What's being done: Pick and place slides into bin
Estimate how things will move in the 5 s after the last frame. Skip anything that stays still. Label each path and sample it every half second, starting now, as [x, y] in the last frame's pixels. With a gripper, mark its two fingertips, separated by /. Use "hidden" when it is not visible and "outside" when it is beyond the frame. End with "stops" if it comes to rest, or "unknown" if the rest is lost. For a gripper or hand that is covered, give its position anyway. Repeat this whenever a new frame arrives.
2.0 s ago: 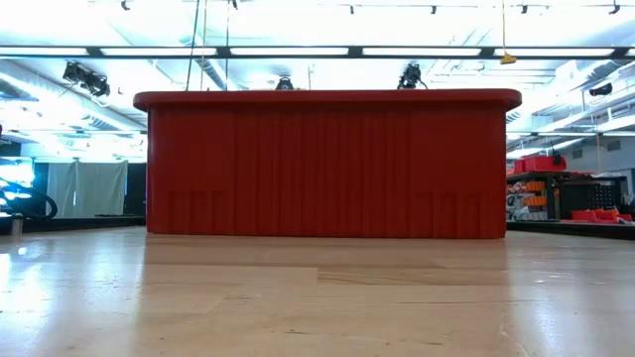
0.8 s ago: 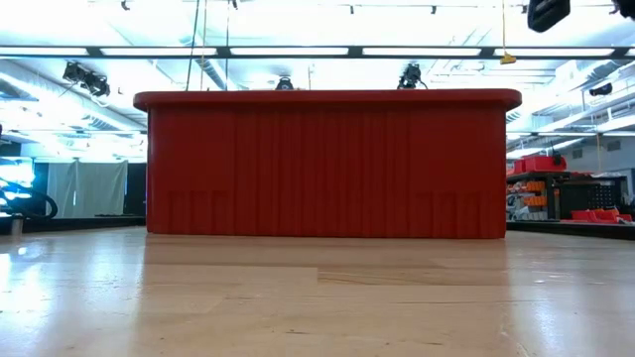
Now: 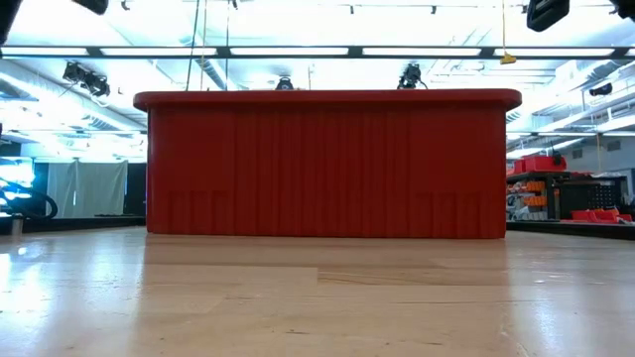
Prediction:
robot's left gripper: outside outside [104, 12]/[97, 5] [108, 12]/[101, 4] stops
robot's right gripper: outside outside outside outside/[511, 6] [524, 12]/[507, 32] [520, 54]/[504, 72] [522, 68]/[505, 83] stops

